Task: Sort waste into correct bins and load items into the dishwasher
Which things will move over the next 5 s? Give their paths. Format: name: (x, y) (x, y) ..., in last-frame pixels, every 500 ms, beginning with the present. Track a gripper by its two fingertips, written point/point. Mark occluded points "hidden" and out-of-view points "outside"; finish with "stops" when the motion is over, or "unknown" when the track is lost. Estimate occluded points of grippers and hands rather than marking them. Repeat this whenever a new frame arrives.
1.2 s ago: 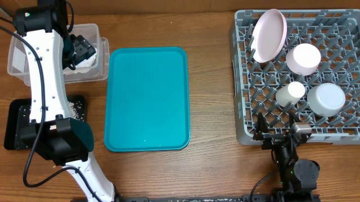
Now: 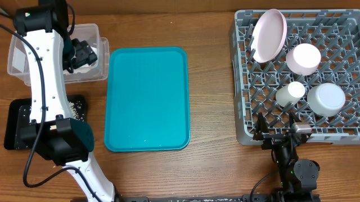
robot's left gripper: (62, 78)/(90, 64) (79, 52)/(116, 47) (94, 78)/(126, 76) (101, 113)/(131, 114) (95, 118)/(127, 118) (90, 120)/(121, 117) (89, 121)/(119, 117) (90, 120)/(121, 117) (92, 119)/(123, 118) stops

